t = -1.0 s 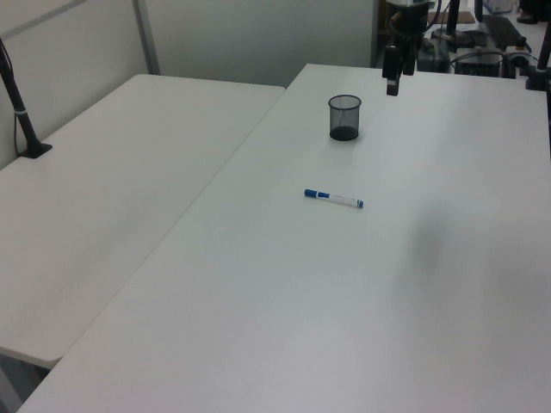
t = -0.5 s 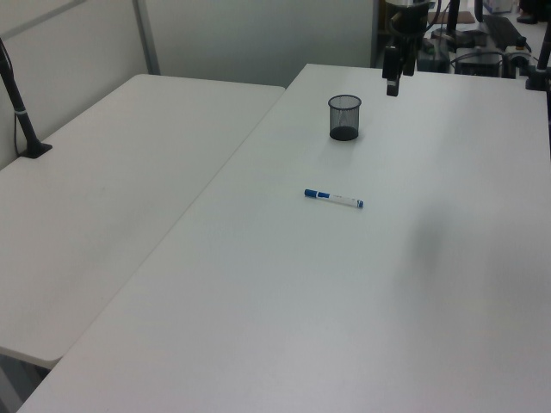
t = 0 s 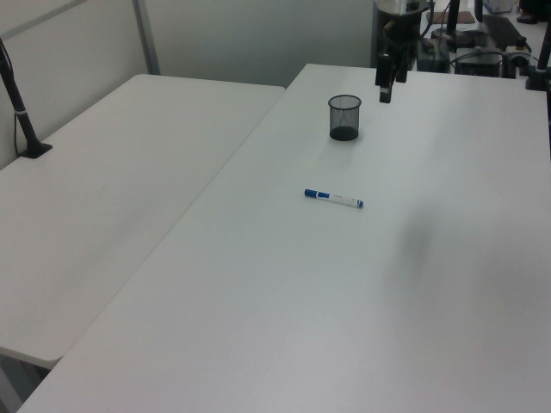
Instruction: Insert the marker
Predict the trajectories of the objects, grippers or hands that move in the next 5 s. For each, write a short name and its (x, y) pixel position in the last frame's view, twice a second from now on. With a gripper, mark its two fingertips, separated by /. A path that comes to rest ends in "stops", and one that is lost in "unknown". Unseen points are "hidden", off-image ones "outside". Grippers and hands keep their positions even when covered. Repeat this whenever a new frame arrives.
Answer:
blue and white marker: (333, 199) (333, 199) (333, 199) (333, 199) (332, 197) (326, 183) (326, 131) (328, 90) (332, 75) (337, 78) (340, 97)
gripper: (400, 82)/(385, 101) (360, 113)/(345, 131) (332, 158)/(317, 175) (319, 185)/(310, 198) (312, 194)/(308, 200) (305, 181)/(302, 185) (310, 123)/(307, 126) (314, 75)/(310, 77) (318, 55)/(314, 57) (325, 61)/(321, 63) (329, 69)/(322, 72)

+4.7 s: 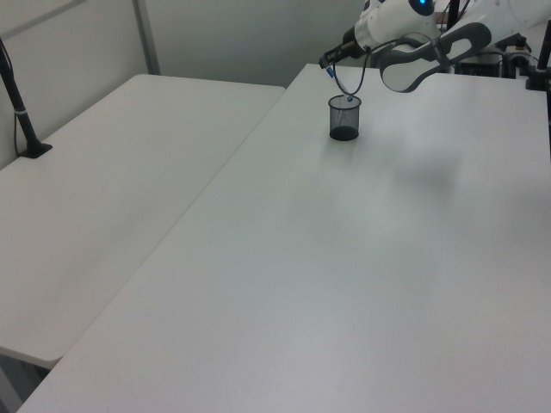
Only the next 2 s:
blue and white marker: (337, 81) (342, 109) stops
gripper: (326, 64)/(322, 66) (333, 68)/(319, 74) (324, 81)/(303, 91) (321, 91)/(300, 107) (361, 87)/(343, 106)

